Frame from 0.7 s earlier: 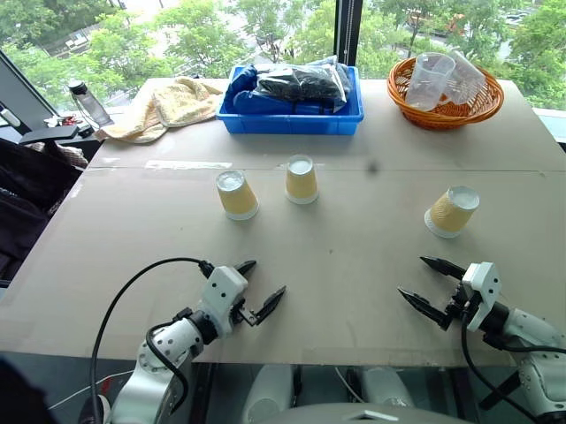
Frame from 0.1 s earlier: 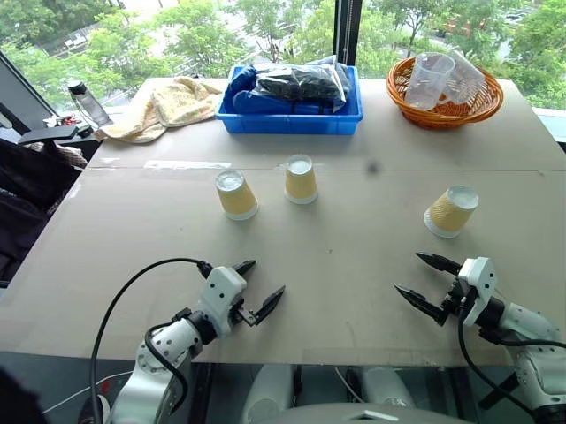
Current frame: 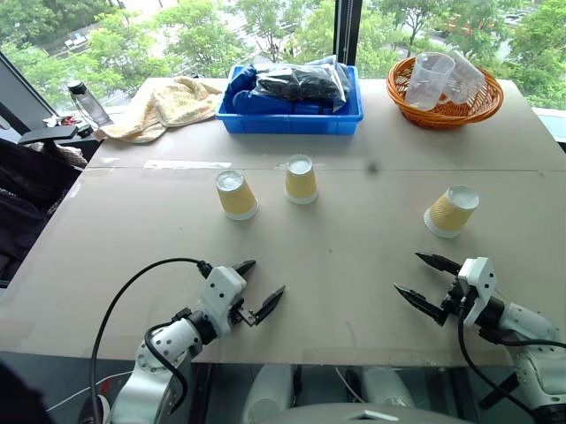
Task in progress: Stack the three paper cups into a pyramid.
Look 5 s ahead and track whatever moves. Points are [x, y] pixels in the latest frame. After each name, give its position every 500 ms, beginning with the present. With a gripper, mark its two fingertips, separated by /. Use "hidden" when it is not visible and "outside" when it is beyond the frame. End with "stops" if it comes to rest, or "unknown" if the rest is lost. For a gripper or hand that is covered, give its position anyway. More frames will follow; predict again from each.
yellow paper cup: [302, 179] [302, 179] [303, 178] [305, 177] [310, 175] [332, 201] [348, 244] [353, 264] stops
left gripper: [256, 261]/[285, 285] [239, 244]/[268, 271] [248, 221]/[278, 243] [273, 192]/[306, 207] [296, 168]/[332, 176] [321, 185]/[350, 200] [349, 222]/[365, 249] [354, 233]/[366, 272] [284, 173]/[315, 203] [223, 160]/[261, 177] [215, 178]/[252, 191]
right gripper: [415, 253]/[394, 284] [406, 249]/[386, 280] [409, 238]/[388, 271] [420, 221]/[396, 257] [429, 208]/[402, 244] [435, 218]/[409, 255] [448, 242]/[424, 281] [457, 254]/[434, 294] [452, 240]/[429, 281] [435, 216]/[414, 258] [424, 205]/[403, 247]

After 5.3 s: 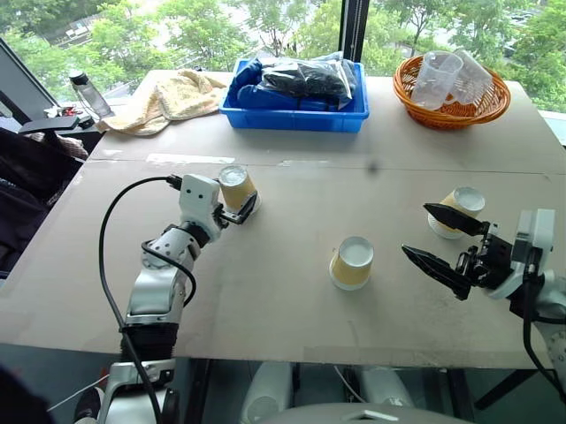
yellow paper cup: [240, 191] [271, 220] [303, 250] [315, 256] [315, 255] [313, 254] stops
yellow paper cup: [456, 213] [456, 213] [456, 213] [456, 213] [456, 213] [454, 211] [450, 208] [449, 206] [415, 208] [355, 222] [340, 233]
left gripper: [219, 179]/[257, 193] [257, 204]/[286, 223] [294, 229]/[314, 254] [307, 233]/[324, 261] [299, 225]/[316, 265] [292, 204]/[305, 251] [288, 178]/[298, 230] [276, 190]/[286, 239] [260, 197]/[271, 244] [249, 209]/[258, 255] [252, 213]/[259, 261]
right gripper: [423, 205]/[402, 246] [428, 213]/[407, 254] [434, 221]/[413, 261] [440, 228]/[419, 268] [441, 229]/[420, 268] [465, 220]/[436, 245] [481, 200]/[444, 214] [471, 189]/[438, 202] [434, 188]/[407, 207] [374, 195]/[349, 227] [355, 203]/[333, 241]

